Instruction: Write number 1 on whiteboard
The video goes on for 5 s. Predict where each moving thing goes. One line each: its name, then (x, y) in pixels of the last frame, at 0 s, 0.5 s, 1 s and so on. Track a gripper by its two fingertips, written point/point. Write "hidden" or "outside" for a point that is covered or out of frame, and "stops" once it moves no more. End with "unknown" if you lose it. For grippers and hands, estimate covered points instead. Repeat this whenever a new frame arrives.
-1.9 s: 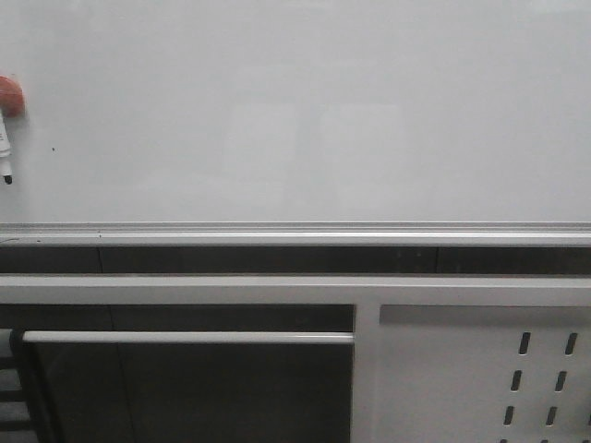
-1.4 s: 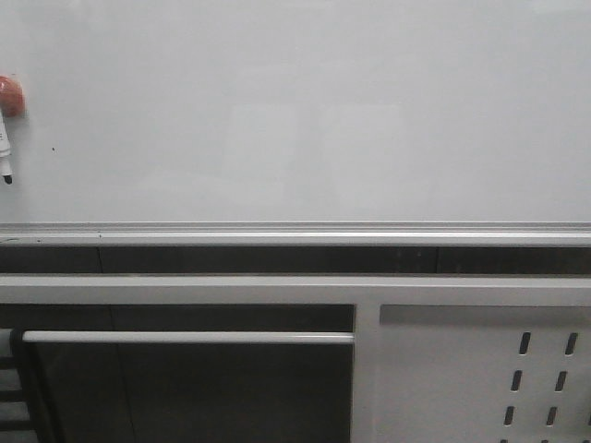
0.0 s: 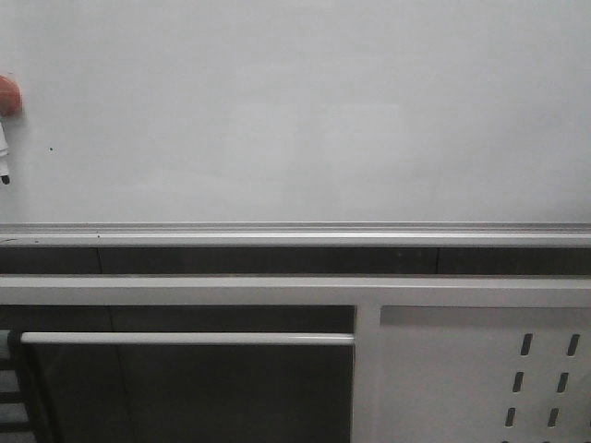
left gripper: outside outside outside outside outside (18, 125)/(4, 125) (18, 134)/(4, 134) (25, 163)/(20, 148) (34, 196)/(41, 163) (44, 177)/(40, 150) (23, 197)/(19, 180)

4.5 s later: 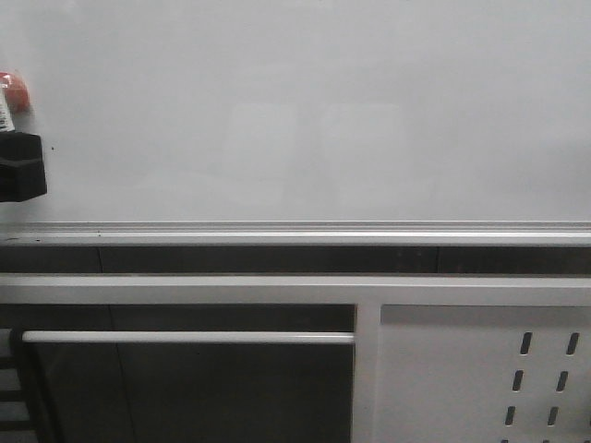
white marker with red magnet: (6, 94) hidden hidden hidden (43, 143) (58, 142) (85, 140) (119, 138) (153, 137) (187, 134) (221, 130)
left gripper: (44, 177)/(40, 150) (23, 197)/(19, 180) (13, 215)/(8, 207) (48, 228)/(38, 217) (83, 242)/(69, 227) (112, 247)/(97, 230) (139, 248)/(125, 230) (169, 249)/(157, 230) (199, 251)/(188, 231) (231, 247)/(220, 226) (264, 239)/(253, 217)
right gripper: outside outside outside outside (545, 78)/(530, 74) (469, 90)/(447, 88) (374, 95)/(345, 95) (328, 78)/(298, 77) (282, 62)/(251, 60) (243, 60)/(206, 61) (211, 66)/(163, 74)

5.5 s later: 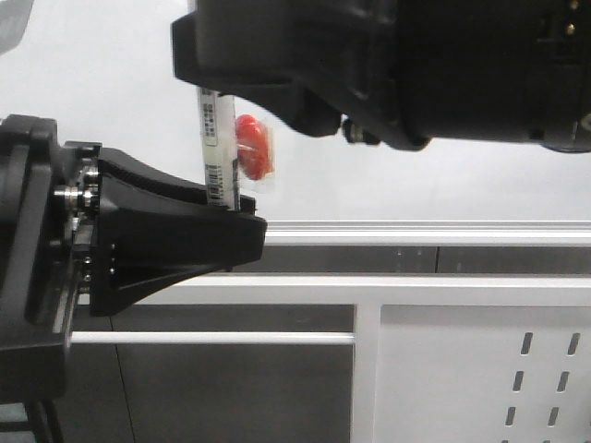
white marker with red magnet: (221, 130) (217, 125) (214, 126) (223, 132) (240, 121) (260, 97) (249, 65) (228, 46) (189, 46) (191, 81) (185, 48)
left gripper: (265, 239)/(254, 217) (270, 229)/(233, 191) (268, 231)/(222, 185) (267, 242)/(226, 189) (247, 273)/(210, 214) (212, 317)/(176, 253) (176, 297)/(131, 251) (152, 281)/(101, 247) (147, 271)/(94, 242) (143, 267)/(89, 239) (143, 264)/(87, 238)
right gripper: (199, 44)/(174, 48) (206, 36)/(182, 41) (206, 37)/(183, 42) (214, 44)/(191, 51) (240, 73)/(208, 47) (272, 115)/(226, 32) (224, 58)/(196, 14) (178, 37)/(165, 5) (132, 71)/(135, 9) (141, 108)/(135, 53) (141, 71)/(136, 14)

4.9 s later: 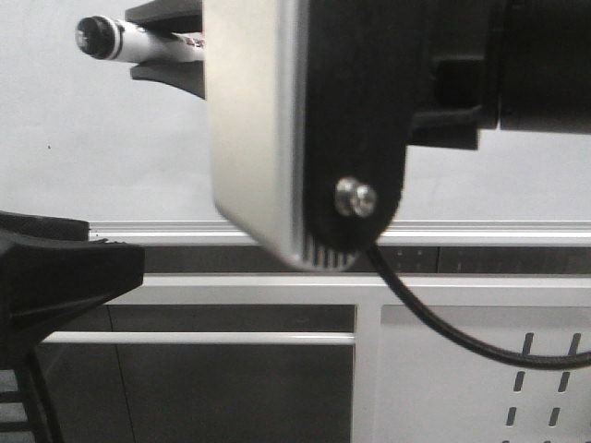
white marker with red magnet: (177, 50) (214, 42) (210, 40) (207, 43) (212, 73) (204, 145) (217, 136) (239, 127) (287, 118) (352, 99) (344, 101)
left gripper: (143, 265)/(88, 238) (140, 261)/(85, 236) (140, 261)/(85, 236) (140, 261)/(85, 236) (140, 261)/(85, 236) (140, 261)/(85, 236) (140, 262)/(85, 236) (156, 303)/(109, 257) (166, 328)/(126, 271) (165, 324)/(126, 271) (175, 302)/(136, 254)
right gripper: (132, 72)/(127, 15) (178, 65)/(175, 13) (176, 61)/(174, 11) (175, 65)/(172, 14) (183, 94)/(180, 47) (180, 165)/(176, 124) (175, 159)/(178, 105) (185, 138)/(205, 75) (240, 134)/(259, 59) (317, 140)/(320, 46) (309, 141)/(307, 51)

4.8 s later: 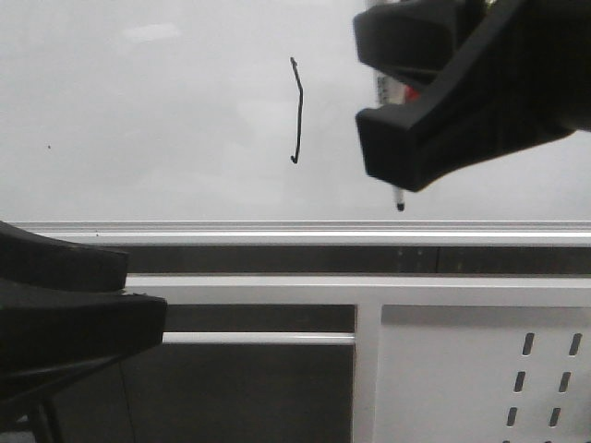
white marker with red magnet: (391, 88) (274, 120) (253, 90) (252, 90) (248, 87) (244, 84) (240, 81) (238, 76) (227, 67) (213, 71) (165, 110)
left gripper: (164, 321)/(127, 271) (192, 273)/(151, 229) (213, 261)/(176, 217) (255, 198)/(222, 170) (258, 183)/(230, 161) (262, 168)/(239, 153) (265, 152)/(248, 144) (263, 147)/(246, 139) (254, 135)/(241, 129) (241, 138)/(229, 132) (193, 176)/(183, 170)
right gripper: (364, 143)/(357, 39) (227, 138)/(233, 69) (187, 23)/(208, 20) (187, 23)/(208, 20) (179, 33)/(208, 27) (170, 43)/(208, 34) (161, 54)/(208, 42) (157, 48)/(210, 43) (149, 45)/(224, 73) (152, 20)/(222, 63) outside

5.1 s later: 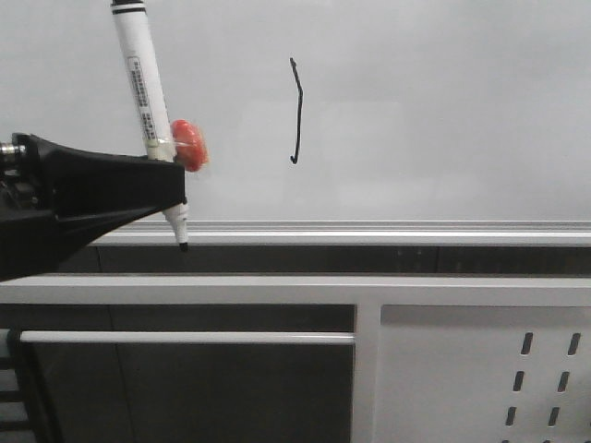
white marker with red magnet: (155, 118) (111, 67) (23, 26) (17, 34) (34, 54) (45, 63) (51, 63) (61, 77) (75, 94) (83, 99) (80, 90)
left gripper: (184, 184)/(174, 177) (141, 129)/(131, 123) (46, 56)/(36, 51) (41, 66)/(31, 61) (61, 99)/(52, 93) (75, 115)/(66, 110) (78, 115)/(75, 109) (79, 131)/(90, 121) (87, 155)/(102, 139) (95, 163)/(110, 144) (96, 146)/(109, 134)

